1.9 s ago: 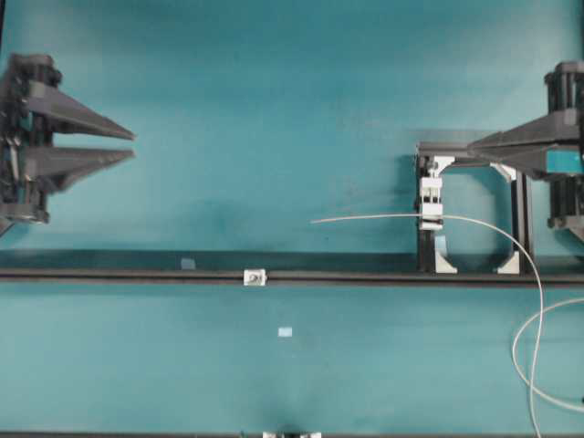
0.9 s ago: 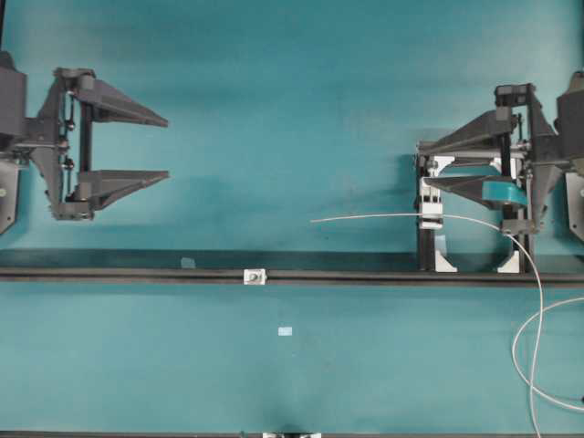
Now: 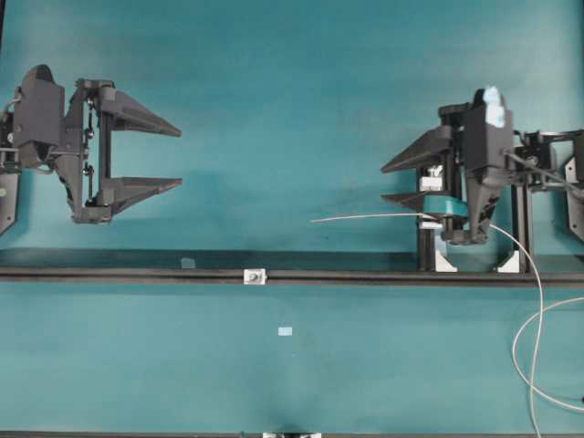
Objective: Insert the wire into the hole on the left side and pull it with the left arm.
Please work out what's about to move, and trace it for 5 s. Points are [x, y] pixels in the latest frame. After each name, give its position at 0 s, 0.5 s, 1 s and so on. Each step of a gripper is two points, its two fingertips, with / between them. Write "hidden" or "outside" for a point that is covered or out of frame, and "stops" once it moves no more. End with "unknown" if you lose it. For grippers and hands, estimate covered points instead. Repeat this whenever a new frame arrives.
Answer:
robot's right gripper: [390, 205]/[392, 168] [373, 218]/[375, 182] [360, 222]/[364, 188] [352, 224]/[355, 191] [353, 233]/[356, 200] [354, 228]/[355, 207] [351, 217]/[351, 214] [350, 214]/[350, 211] [361, 207]/[361, 204] [369, 205]/[369, 202] [377, 223]/[377, 220]

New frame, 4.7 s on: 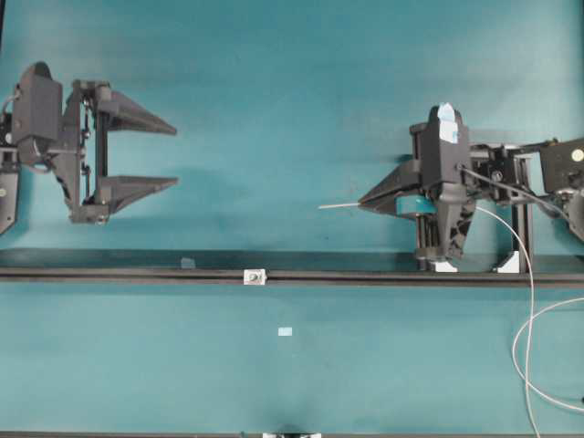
thin white wire: [496, 298] [499, 308] [496, 317] [491, 323] [491, 324] [490, 326] [488, 326] [486, 326] [484, 326] stops
robot's left gripper: [177, 138]/[178, 184] [182, 158]/[181, 203] [217, 191]/[214, 235] [219, 221]/[213, 265] [222, 227]/[216, 269] [222, 231]/[216, 273] [226, 233]/[220, 274] stops
robot's right gripper: [369, 208]/[369, 204] [382, 233]/[382, 230] [363, 252]/[363, 249] [350, 271]/[350, 268] [346, 274]/[346, 271] [340, 283]/[340, 280] [338, 281]/[338, 278] [332, 281]/[332, 278] [326, 282]/[327, 279] [323, 283]/[324, 280] [317, 286]/[318, 283]

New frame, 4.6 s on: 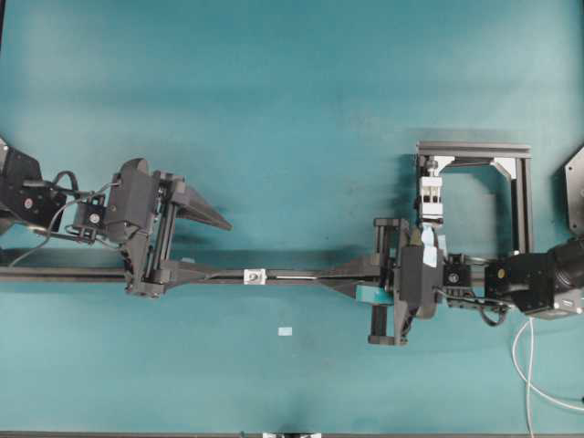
thin white wire: [482, 327] [480, 327] [478, 327] [475, 327] [471, 327] [467, 327] [464, 327] [459, 327] stops
robot's left gripper: [228, 233]/[222, 275] [228, 233]/[222, 275] [228, 233]/[222, 275] [229, 233]/[223, 275] [231, 234]/[225, 276] [231, 243]/[224, 285] [231, 246]/[224, 288] [236, 249]/[228, 291] [238, 255]/[230, 297] [245, 262]/[237, 303] [245, 283]/[245, 285]
robot's right gripper: [322, 284]/[323, 281] [316, 287]/[316, 283] [313, 283]/[313, 280] [309, 283]/[309, 280] [303, 283]/[303, 280] [293, 283]/[294, 280] [286, 284]/[287, 281] [278, 283]/[278, 279] stops

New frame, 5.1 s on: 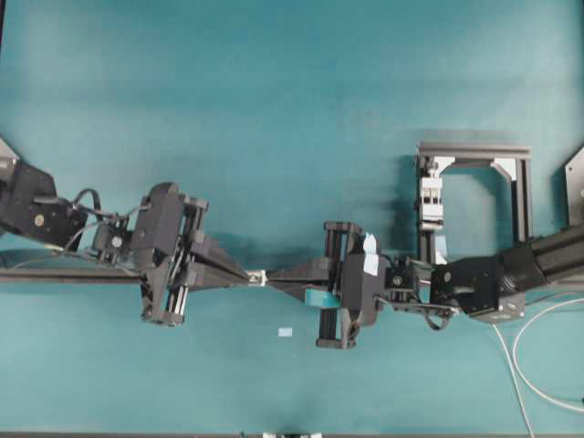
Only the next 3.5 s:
thin white wire: [457, 327] [457, 327] [454, 327] [444, 330] [435, 333] [424, 335] [417, 334] [412, 332]
robot's left gripper: [244, 285]/[244, 285] [243, 286]/[243, 286] [242, 289]/[242, 289] [232, 291]/[232, 291] [206, 294]/[206, 294] [180, 292]/[180, 292] [162, 285]/[162, 285] [163, 270]/[158, 287]
robot's right gripper: [274, 285]/[274, 282] [275, 286]/[275, 283] [271, 299]/[274, 272] [272, 312]/[278, 260] [277, 305]/[283, 253] stops

